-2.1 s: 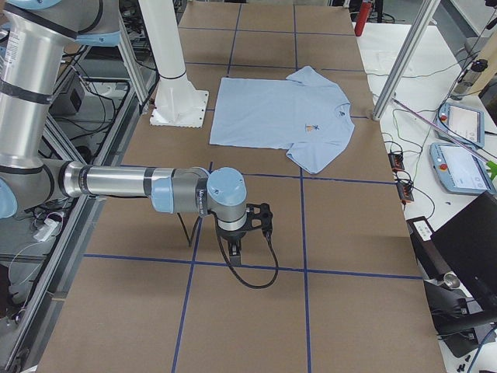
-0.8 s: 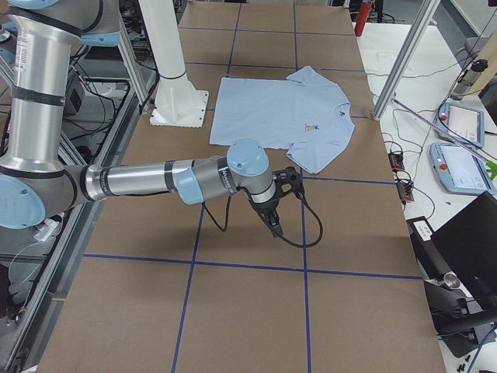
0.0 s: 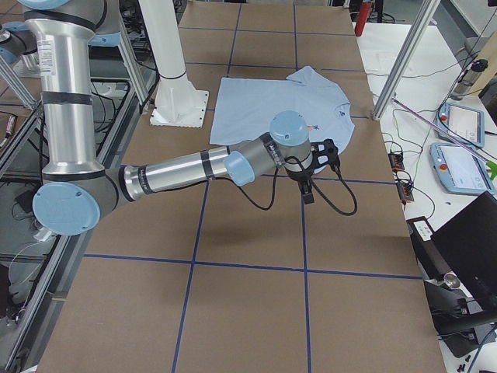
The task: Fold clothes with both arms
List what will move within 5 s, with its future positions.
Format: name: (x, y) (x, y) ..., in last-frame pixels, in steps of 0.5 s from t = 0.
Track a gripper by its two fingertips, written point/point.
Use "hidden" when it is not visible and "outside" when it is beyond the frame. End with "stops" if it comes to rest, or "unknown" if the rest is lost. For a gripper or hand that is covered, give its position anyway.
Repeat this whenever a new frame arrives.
robot's right gripper: (303, 174)/(309, 199) (319, 157)/(322, 177) (322, 158)/(324, 172) (320, 163)/(321, 175) (316, 165)/(317, 174) (315, 169)/(316, 172) (321, 157)/(321, 157) (316, 130)/(316, 130) (316, 122)/(316, 123) (318, 115)/(317, 122) (328, 108)/(330, 121)

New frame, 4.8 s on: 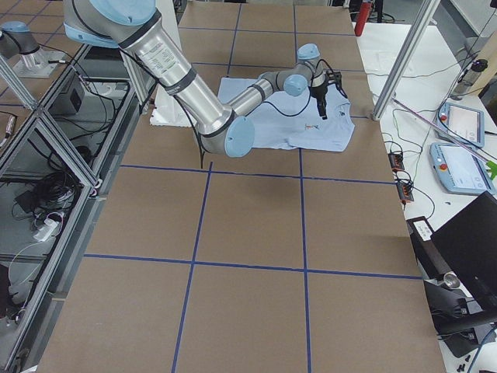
robot's left gripper: outside (308, 1)/(300, 8) (311, 35)/(308, 41) (311, 62)/(311, 66) (310, 66)/(310, 70) (310, 68)/(310, 69) (312, 73)/(312, 73) (310, 85)/(310, 85) (310, 92)/(310, 92) (311, 91)/(311, 93) (306, 79)/(305, 88)
robot's right gripper: (324, 106)/(324, 119) (332, 118)/(338, 134) (332, 141)/(341, 160) (331, 148)/(340, 167) (331, 148)/(340, 168) (331, 148)/(340, 168) (331, 148)/(340, 167) (331, 148)/(340, 168) (331, 148)/(340, 168) (330, 147)/(338, 167) (309, 128)/(311, 148)

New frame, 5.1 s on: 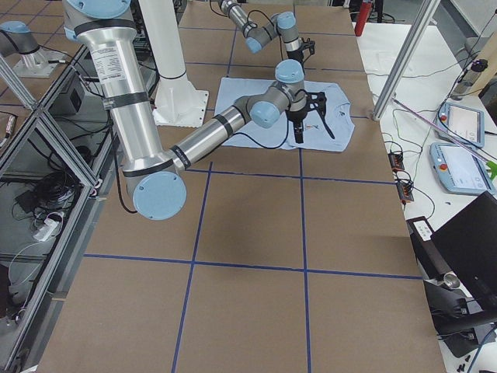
robot's left gripper: (303, 77)/(302, 85) (283, 65)/(280, 71) (258, 62)/(255, 68) (235, 69)/(234, 76) (225, 75)/(225, 81) (221, 79)/(221, 83) (222, 80)/(222, 82) (222, 78)/(222, 78) stops
robot's right gripper: (300, 123)/(301, 142) (262, 112)/(255, 129) (233, 114)/(224, 129) (229, 115)/(219, 130) (229, 115)/(220, 130) (229, 115)/(220, 130) (229, 115)/(219, 130) (222, 122)/(213, 134) (215, 131)/(207, 142) (215, 135)/(207, 145) (215, 138)/(208, 146)

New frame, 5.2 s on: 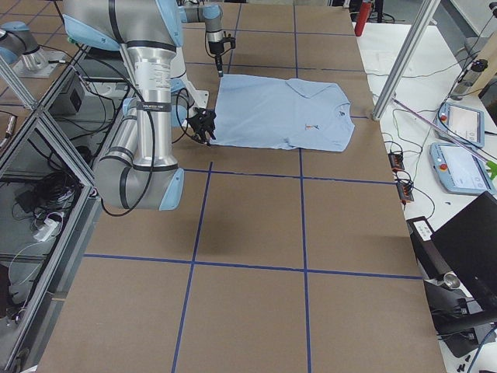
light blue t-shirt: (280, 113) (280, 113) (280, 113) (277, 110) (274, 108) (270, 107) (277, 108) (288, 109) (291, 111) stops
robot's left gripper: (221, 78)/(221, 78) (221, 78)/(221, 78) (221, 78)/(221, 78) (221, 75)/(221, 75) (213, 49)/(213, 49) (225, 37)/(225, 37) (264, 33)/(264, 33) (287, 44)/(287, 44) (303, 60)/(303, 60) (312, 67)/(312, 68) (315, 71)/(315, 71)
robot's right gripper: (214, 140)/(210, 146) (214, 141)/(211, 146) (214, 143)/(213, 144) (215, 137)/(215, 137) (204, 114)/(204, 114) (214, 103)/(214, 103) (251, 96)/(250, 97) (286, 102)/(286, 103) (312, 117)/(311, 117) (320, 127)/(320, 127) (321, 131)/(321, 131)

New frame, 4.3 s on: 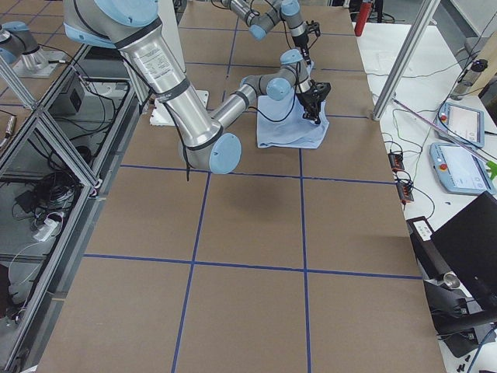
light blue t-shirt: (292, 113) (293, 113) (294, 113) (294, 113) (294, 113) (294, 113) (294, 113) (294, 113) (294, 113) (301, 107) (311, 99)
robot's left gripper: (308, 64)/(308, 64) (314, 71)/(314, 71) (316, 70)/(316, 71) (307, 60)/(306, 67) (284, 63)/(282, 71) (271, 74)/(271, 79) (270, 77)/(270, 79) (267, 79)/(267, 81) (267, 79)/(267, 80) (283, 70)/(283, 70) (321, 61)/(321, 61)
robot's right gripper: (318, 123)/(318, 123) (320, 130)/(320, 130) (323, 131)/(321, 134) (323, 119)/(319, 132) stops

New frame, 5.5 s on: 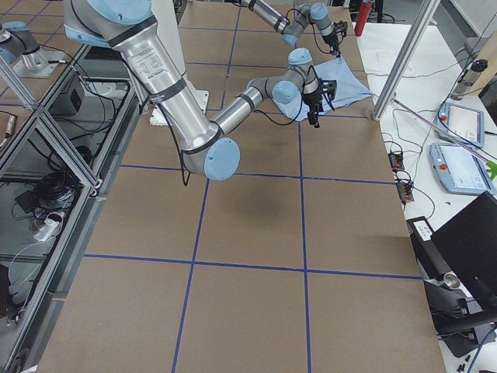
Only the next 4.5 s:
light blue t-shirt: (322, 91) (322, 91) (322, 92) (322, 92) (322, 92) (321, 92) (319, 93) (316, 96) (308, 107) (300, 117)
robot's left gripper: (338, 55)/(338, 57) (336, 45)/(333, 53) (332, 40)/(329, 50) stops
robot's right gripper: (321, 112)/(318, 127) (326, 102)/(322, 117) (328, 98)/(325, 112) (323, 103)/(321, 114) (321, 108)/(320, 116) (320, 109)/(318, 116) (319, 110)/(319, 111) (307, 115)/(307, 116) (285, 135)/(285, 136) (276, 134)/(275, 139)

